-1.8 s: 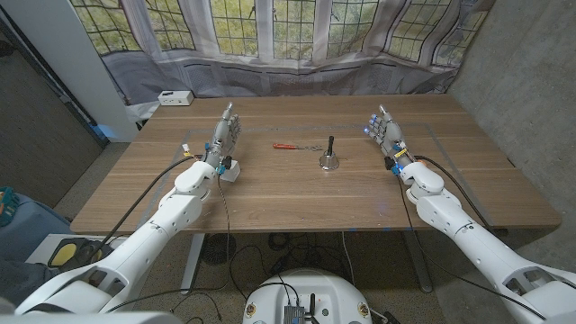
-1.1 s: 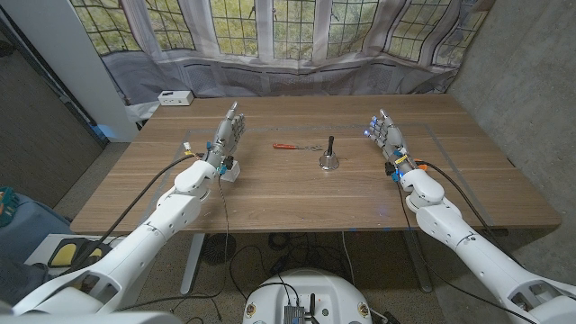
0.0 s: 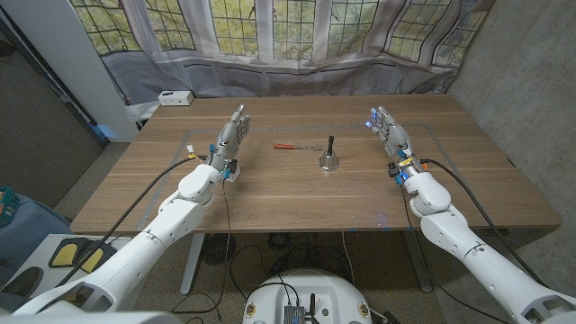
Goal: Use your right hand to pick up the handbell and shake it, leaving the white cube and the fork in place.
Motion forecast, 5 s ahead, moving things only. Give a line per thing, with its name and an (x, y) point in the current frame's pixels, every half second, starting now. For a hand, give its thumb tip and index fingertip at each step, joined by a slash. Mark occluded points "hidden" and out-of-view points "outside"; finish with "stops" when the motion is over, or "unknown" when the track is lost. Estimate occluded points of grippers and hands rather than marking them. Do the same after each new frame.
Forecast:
left robot hand: (242, 105)/(248, 116) (241, 106)/(248, 117) (240, 107)/(248, 118) (241, 106)/(249, 117) (239, 107)/(247, 116) (236, 107)/(245, 116) (235, 107)/(244, 115) (233, 108)/(243, 116) (232, 109)/(243, 117) stops
right robot hand: (380, 108)/(373, 111) (373, 110)/(370, 110) (366, 113)/(367, 110) (359, 114)/(363, 108) (349, 118)/(357, 107) (338, 122)/(350, 105) (331, 123)/(344, 101) (327, 124)/(337, 101) (324, 126)/(331, 103) (322, 130)/(328, 107) (321, 133)/(325, 112)

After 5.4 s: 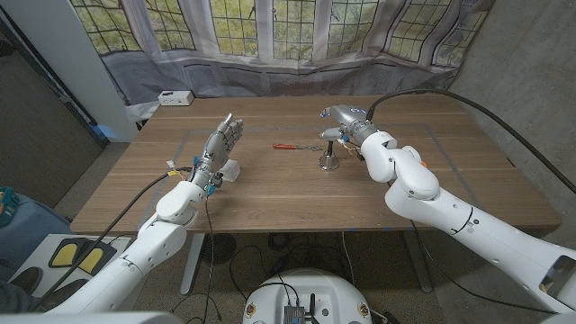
right robot hand: (320, 136)/(322, 115) (320, 138)/(322, 120) (322, 140)/(323, 125) (324, 141)/(324, 130) (325, 143)/(324, 134) (325, 144)/(325, 137) (326, 144)/(325, 140) (327, 145)/(326, 142) (328, 145)/(326, 145) stops

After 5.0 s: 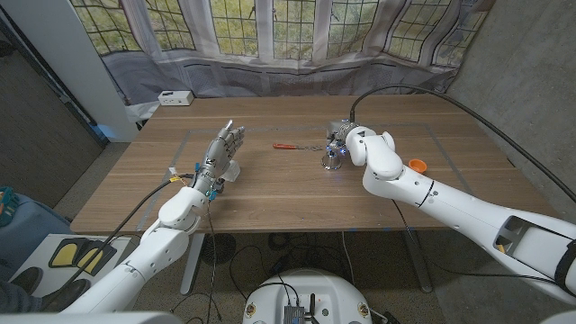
silver handbell with black handle: (332, 157) (333, 157) (332, 155) (331, 149) (332, 140) (328, 134) (306, 125) (295, 104) (298, 99) (312, 115) (333, 136)
right robot hand: (330, 147)/(328, 148) (333, 147)/(330, 149) (335, 144)/(332, 147) (335, 139)/(332, 141) (338, 132)/(333, 132) (337, 127)/(331, 126) (319, 121)/(313, 117) (309, 106)/(305, 99) (312, 102)/(309, 95) (325, 115)/(321, 110) (342, 131)/(337, 129)

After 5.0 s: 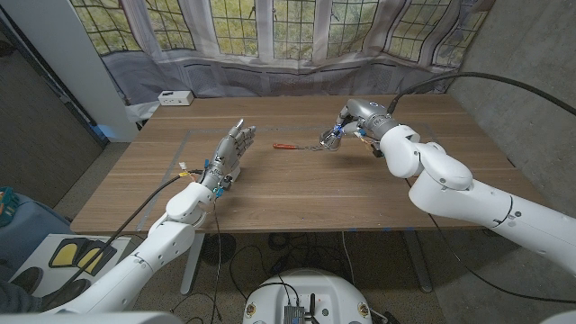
silver handbell with black handle: (333, 136) (373, 135) hidden hidden hidden hidden (371, 130) (347, 121) (304, 130) (274, 123) (284, 111)
right robot hand: (342, 131)/(337, 129) (378, 130)/(373, 128) (404, 112)/(399, 109) (435, 78)/(429, 75) (439, 74)/(432, 71) (410, 107)/(404, 104) (377, 123)/(371, 121) (357, 115)/(351, 112) (316, 123)/(311, 121) (289, 117)/(284, 112) (299, 107)/(295, 102)

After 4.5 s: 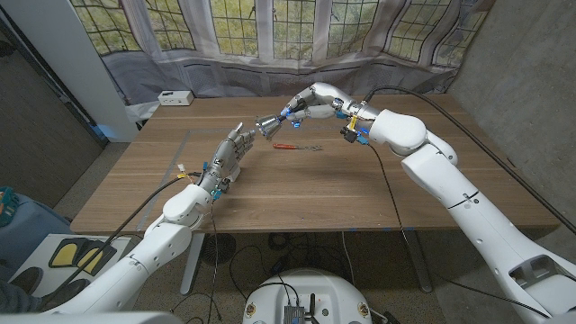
silver handbell with black handle: (274, 123) (284, 111) (298, 105) (326, 129) (365, 141) (396, 137) hidden hidden (442, 100) (405, 115) (379, 123)
right robot hand: (289, 117)/(284, 112) (299, 107)/(295, 102) (312, 103)/(308, 98) (337, 124)/(332, 121) (372, 135)/(367, 134) (407, 123)/(401, 121) (440, 93)/(433, 89) (458, 84)/(452, 80) (447, 92)/(441, 90) (416, 106)/(409, 105) (390, 116)/(384, 114)

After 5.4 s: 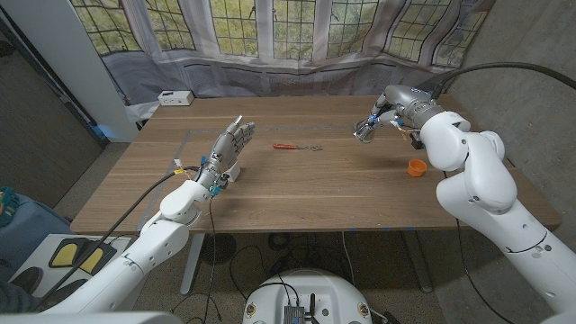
silver handbell with black handle: (368, 127) (359, 130) (351, 133) (348, 138) (347, 142) (347, 147) (346, 151) (346, 155) (348, 159) stops
right robot hand: (378, 121)/(373, 118) (367, 123)/(362, 122) (359, 126)/(354, 125) (356, 129)/(351, 130) (353, 133)/(348, 135) (352, 138)/(347, 140) (350, 142)/(345, 144) (350, 145)/(345, 148) (351, 148)/(347, 153) (352, 152)/(348, 158) (353, 154)/(349, 160)

